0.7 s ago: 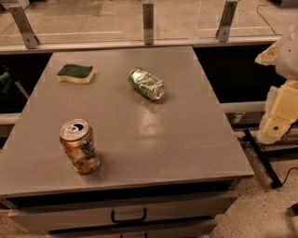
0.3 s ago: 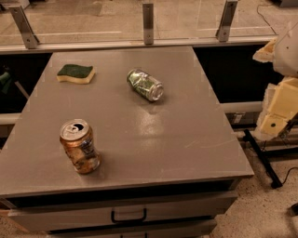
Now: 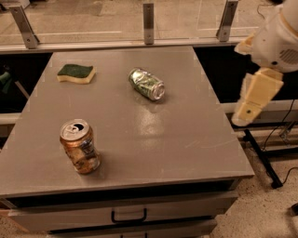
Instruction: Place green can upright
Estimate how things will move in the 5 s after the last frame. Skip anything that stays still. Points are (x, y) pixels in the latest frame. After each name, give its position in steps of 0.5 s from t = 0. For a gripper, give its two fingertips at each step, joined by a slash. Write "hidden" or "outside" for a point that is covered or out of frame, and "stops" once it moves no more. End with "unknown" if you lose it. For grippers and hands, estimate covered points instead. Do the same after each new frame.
green can: (147, 84) (146, 84) (147, 84) (147, 84) (148, 84) (147, 84) (147, 84) (147, 84) (149, 77) (150, 61) (144, 53)
robot gripper: (238, 122)/(236, 50) (193, 98)/(200, 33) (166, 89)/(178, 29) (148, 86)/(163, 31) (129, 84)/(149, 33) (129, 88)/(149, 46) (128, 92)/(149, 59) (129, 95)/(149, 71) (132, 85)/(150, 67) (133, 65)/(147, 49) (128, 53)/(139, 37)

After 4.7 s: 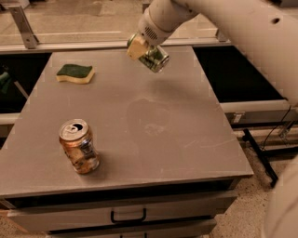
green can: (148, 53) (142, 52) (137, 52) (132, 54) (130, 58) (133, 62) (138, 69) (143, 76) (146, 82) stops
robot gripper: (131, 55)/(142, 40) (127, 53)/(137, 35) (122, 50)/(131, 31) (118, 52)/(126, 30) (116, 56)/(124, 33) (120, 60)/(128, 37) (126, 68)/(132, 45) (132, 78)/(137, 54) (137, 89)/(142, 62) (147, 101)/(148, 62) (160, 102)/(160, 49)

